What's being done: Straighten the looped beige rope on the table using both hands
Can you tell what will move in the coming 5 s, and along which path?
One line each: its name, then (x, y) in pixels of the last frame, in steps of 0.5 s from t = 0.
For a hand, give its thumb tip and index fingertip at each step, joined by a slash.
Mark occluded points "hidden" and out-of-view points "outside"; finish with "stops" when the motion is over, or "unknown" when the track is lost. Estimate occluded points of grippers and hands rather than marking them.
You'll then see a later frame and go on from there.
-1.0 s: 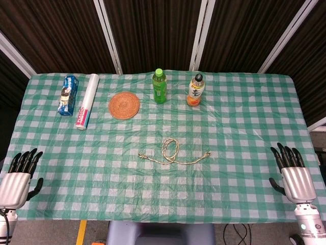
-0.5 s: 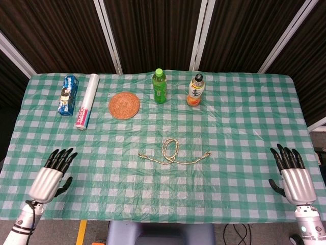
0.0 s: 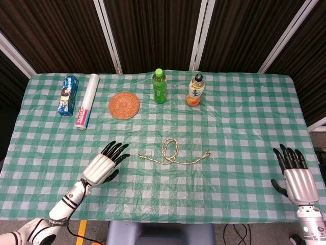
left robot hand: (118, 170)/(129, 155) (137, 164)/(145, 155) (146, 162)/(151, 156) (145, 160)/(148, 157) (143, 160)/(145, 158) (140, 162)/(142, 159) (133, 162)/(135, 160) (127, 161)/(129, 159) (126, 160)/(127, 158) (125, 160)/(127, 158) (119, 159)/(121, 156)
right robot hand: (272, 180)/(274, 149) (277, 178)/(280, 147) (276, 178)/(278, 147) (277, 178)/(280, 147) (275, 178)/(278, 147) (264, 175)/(264, 145) (231, 164)/(225, 146) (203, 155)/(198, 147) (204, 155)/(199, 147) (204, 154)/(200, 149) (211, 151)/(208, 146)

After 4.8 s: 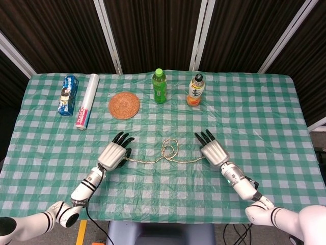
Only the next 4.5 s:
beige rope: (167, 155) (166, 151) (165, 149) (169, 149) (173, 151) (173, 153) stops
left robot hand: (125, 160)/(127, 158) (110, 156)/(112, 154) (93, 153)/(95, 151) (79, 153)/(80, 151) (77, 154)/(79, 152) (80, 157)/(81, 154) (80, 158)/(84, 143) (72, 159)/(76, 137) (49, 172)/(49, 147) (33, 188)/(31, 162)
right robot hand: (205, 154)/(201, 150) (221, 146)/(218, 141) (240, 141)/(237, 135) (260, 141)/(257, 134) (268, 145)/(266, 138) (267, 148)/(264, 141) (266, 149)/(261, 136) (266, 152)/(260, 132) (272, 167)/(270, 140) (280, 185)/(281, 154)

